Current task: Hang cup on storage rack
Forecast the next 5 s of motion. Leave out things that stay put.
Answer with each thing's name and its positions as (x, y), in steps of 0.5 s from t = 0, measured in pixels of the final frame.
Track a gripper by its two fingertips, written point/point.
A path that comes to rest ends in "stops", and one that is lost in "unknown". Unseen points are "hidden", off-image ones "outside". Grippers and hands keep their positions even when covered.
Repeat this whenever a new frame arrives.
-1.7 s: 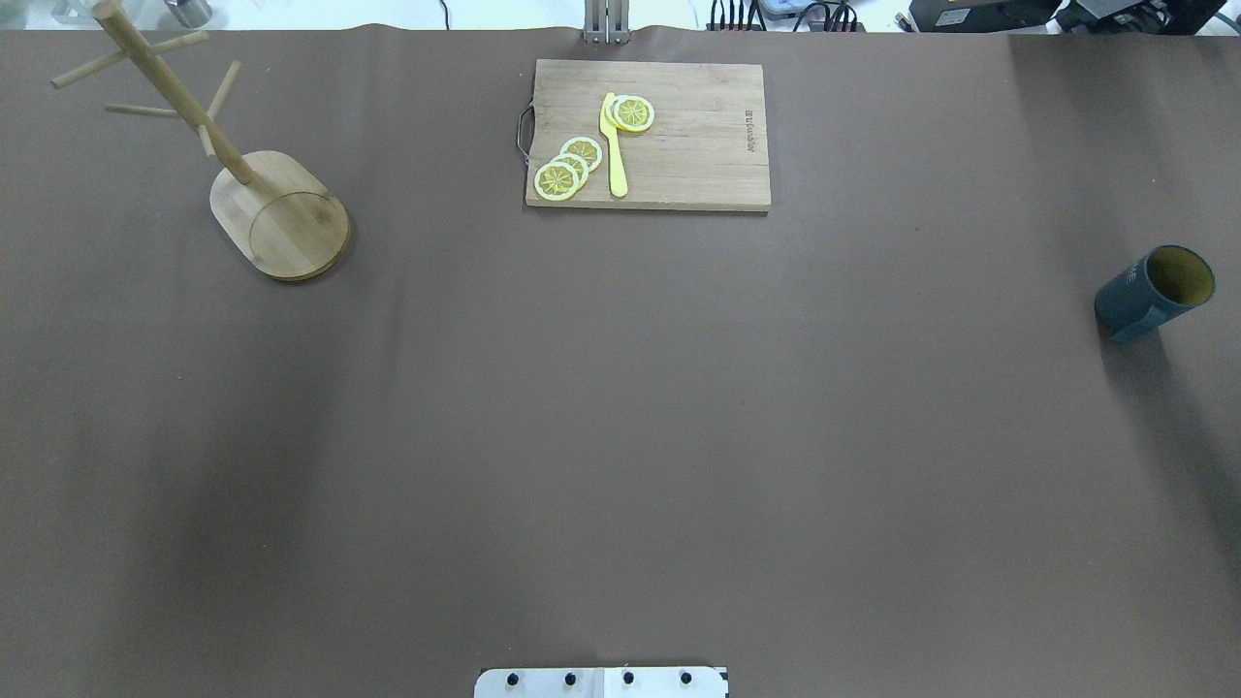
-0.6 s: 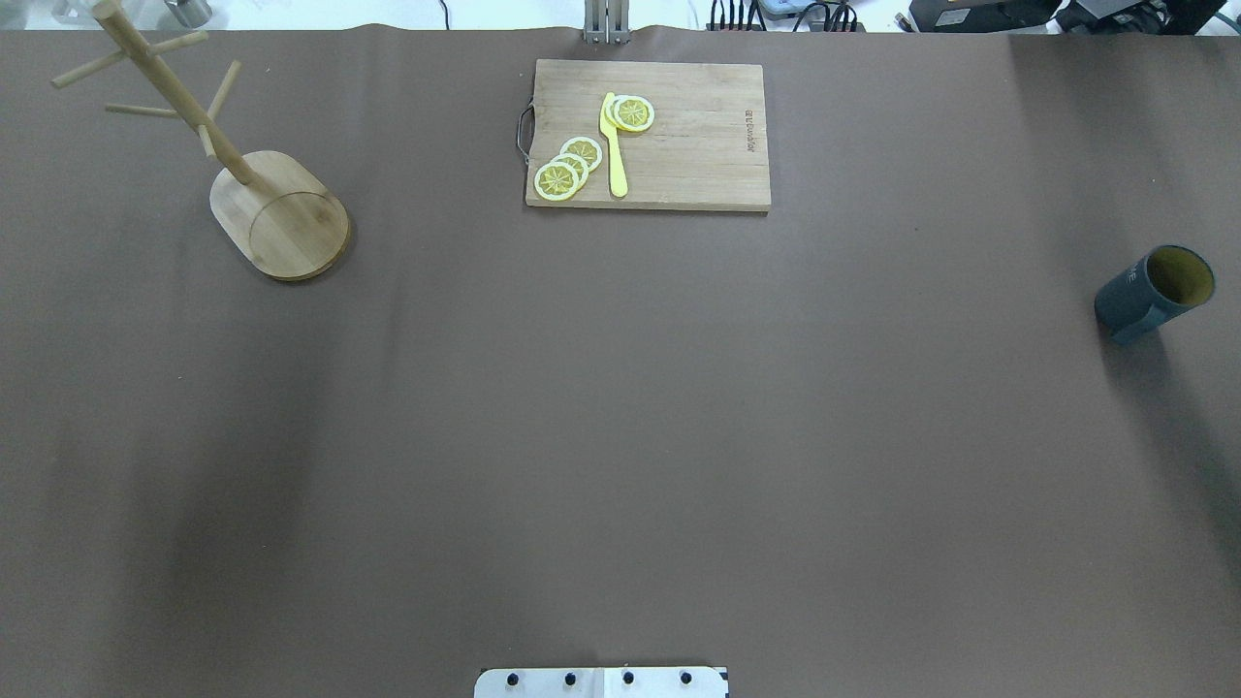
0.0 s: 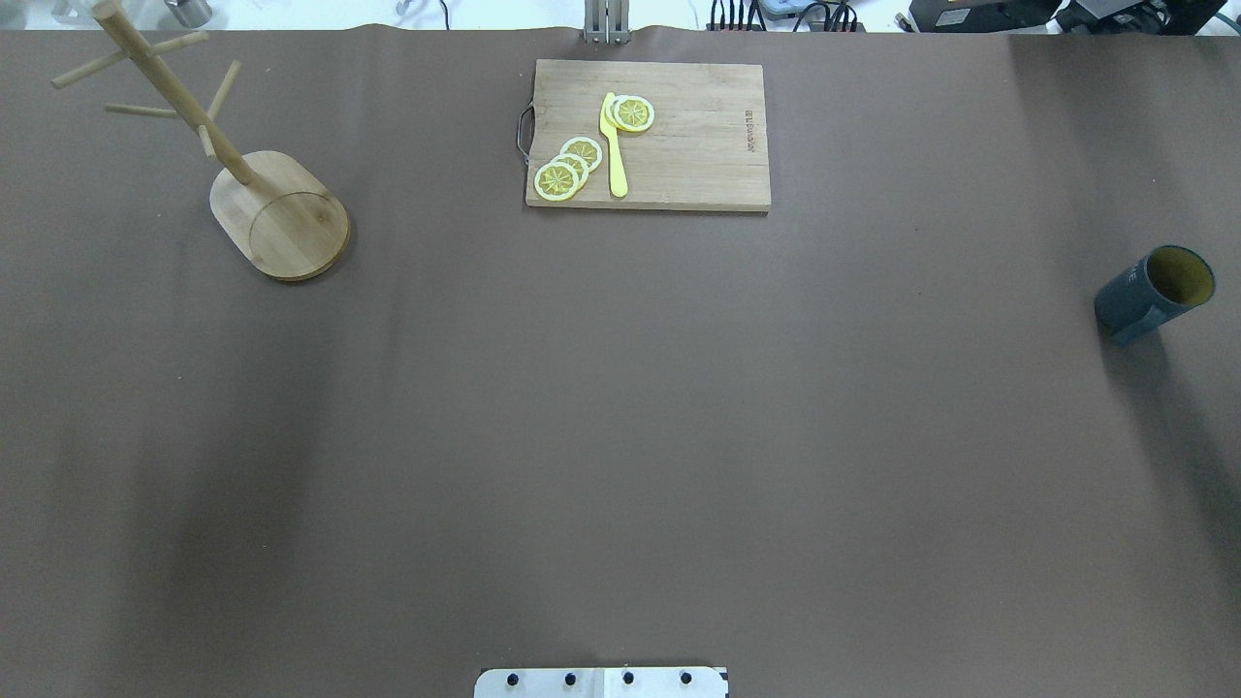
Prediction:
dark teal cup: (1154, 293) (1154, 293) (1154, 293) (1154, 293) (1143, 279) (1065, 262) (905, 275) (706, 324) (672, 346) (643, 368) (614, 389)
robot's left gripper: outside outside outside outside outside outside outside (75, 224)/(137, 222) (289, 227)/(342, 240) (416, 282)/(474, 319) (472, 352)/(525, 399)
robot's right gripper: outside (1226, 245)/outside (1191, 266)/outside (1176, 274)/(1236, 273) (1181, 274)/(1193, 274) (1129, 248)/(1132, 248) (937, 272)/(941, 272) (753, 322)/(756, 322) (681, 371)/(684, 371) (651, 378)/(656, 378) (616, 364)/(668, 369)

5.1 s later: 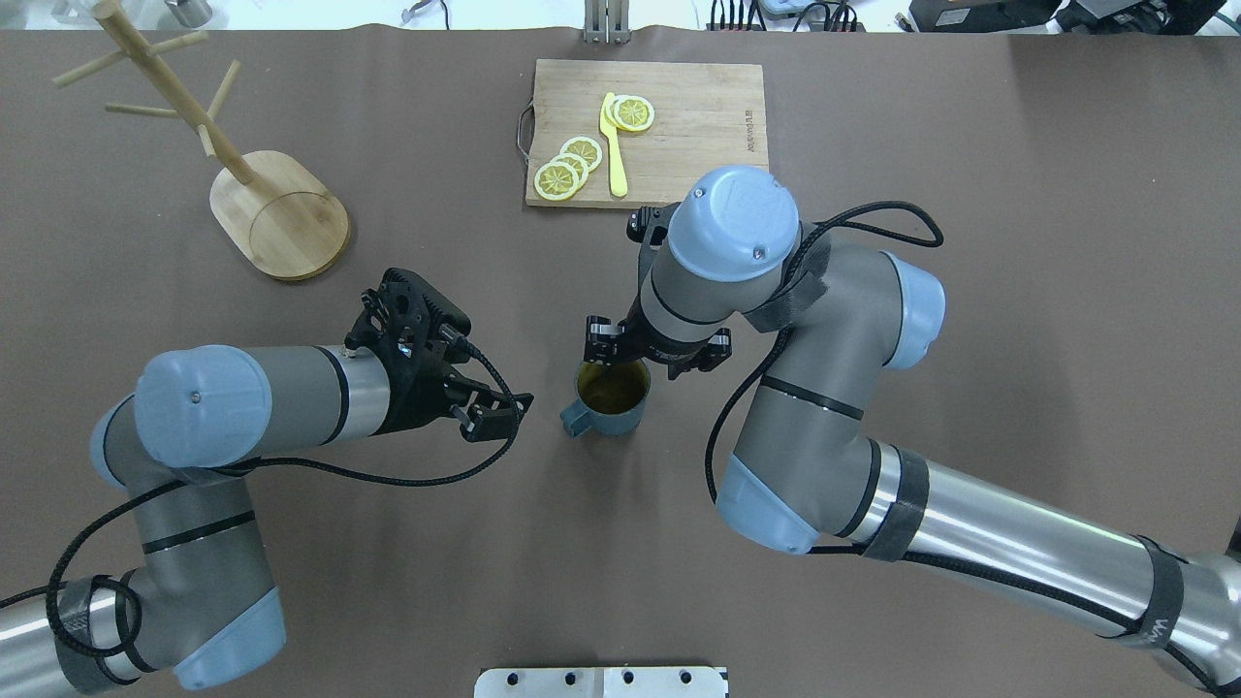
dark teal cup: (611, 392) (611, 392) (611, 392) (611, 392) (611, 392) (613, 391) (616, 388) (547, 339) (422, 232) (331, 126) (301, 93)
robot's left gripper: (476, 358)/(530, 405) (511, 403)/(562, 451) (525, 385)/(575, 433) (527, 391)/(575, 439) (538, 404)/(580, 446) (553, 407)/(589, 443) (590, 429)/(601, 441) (544, 395)/(556, 402) (417, 277)/(425, 273) (331, 127)/(331, 112) (281, 49)/(275, 29)
robot's right gripper: (616, 354)/(676, 361) (682, 290)/(757, 301) (725, 281)/(799, 289) (729, 280)/(802, 288) (745, 275)/(818, 284) (778, 264)/(852, 276) (785, 261)/(858, 274) (821, 249)/(895, 264) (996, 244)/(1072, 253) (1074, 254)/(1151, 256) (1075, 253)/(1152, 256)

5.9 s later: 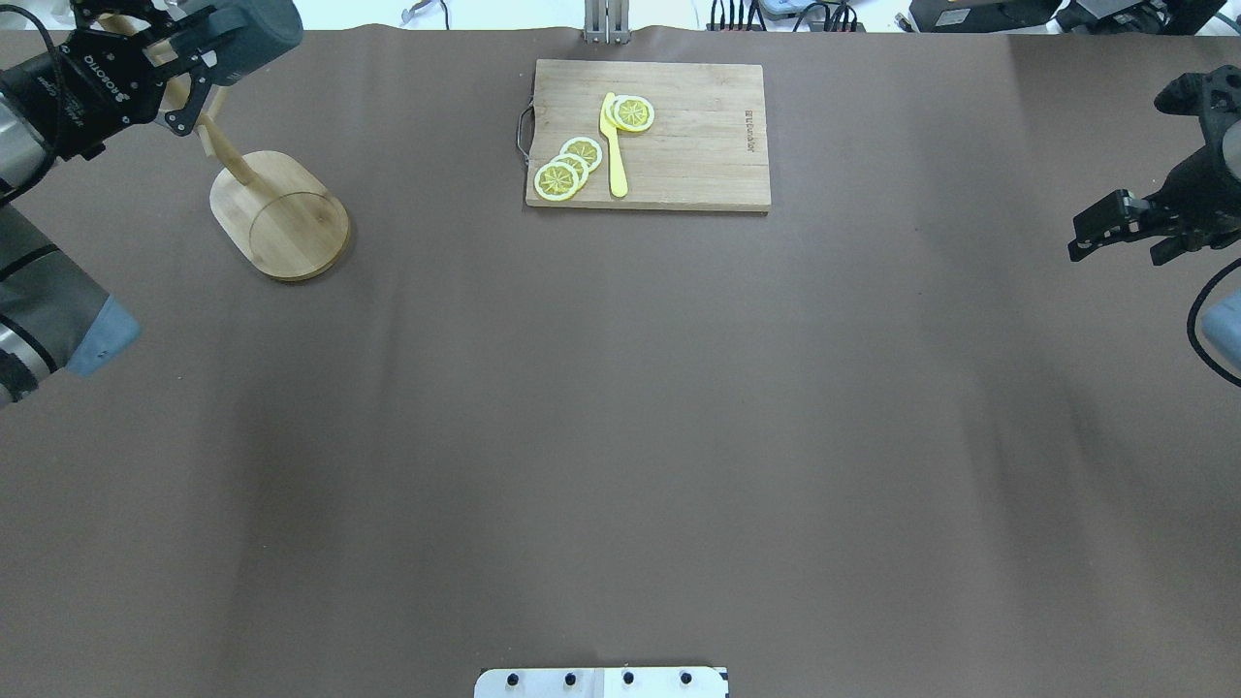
dark teal cup: (246, 33) (228, 37) (216, 44) (208, 54) stops
robot's left gripper: (230, 26)/(216, 6) (213, 38)/(199, 19) (200, 45)/(186, 26) (198, 54)/(185, 35) (203, 70)/(178, 31) (183, 134)/(129, 43) (91, 211)/(40, 129) (1, 272)/outside outside outside outside
robot's right gripper: (1075, 254)/(1152, 258) (1075, 255)/(1152, 258) (1074, 255)/(1151, 259) (1074, 255)/(1150, 258) (1074, 255)/(1150, 258) (1071, 254)/(1147, 258) (1073, 254)/(1149, 257) (1098, 249)/(1175, 250) (1161, 237)/(1239, 233) outside outside

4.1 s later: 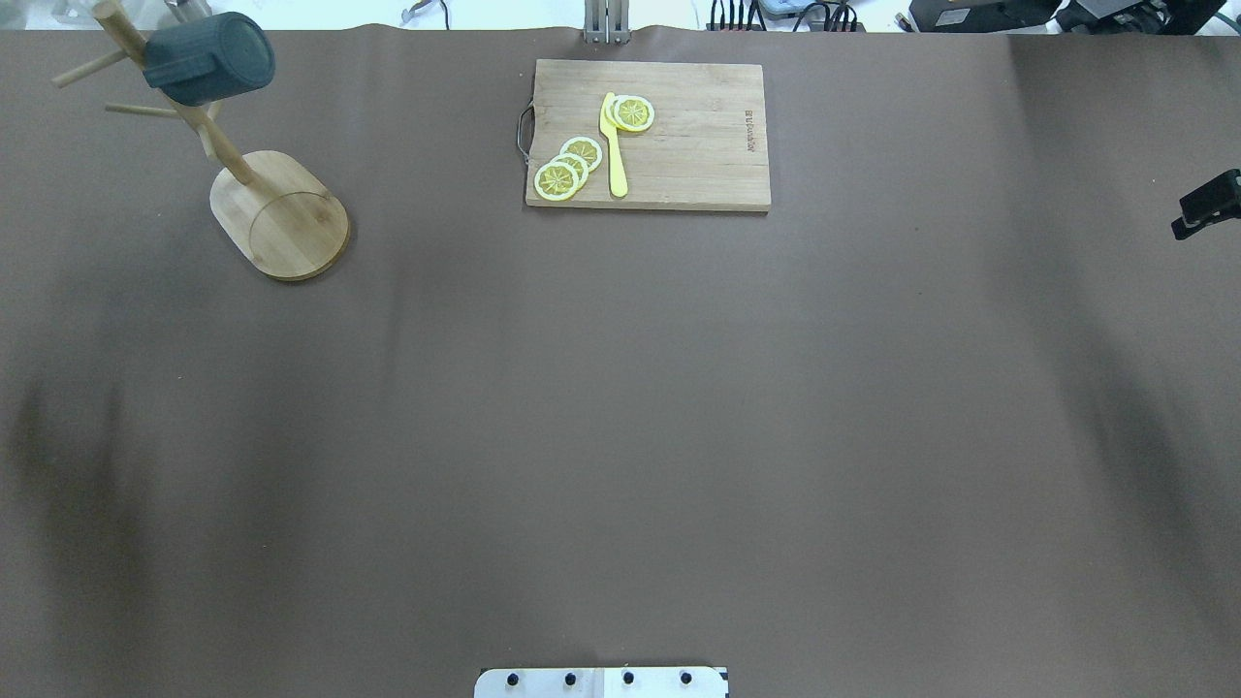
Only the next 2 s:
robot's right gripper: (1177, 234)/outside outside outside stops

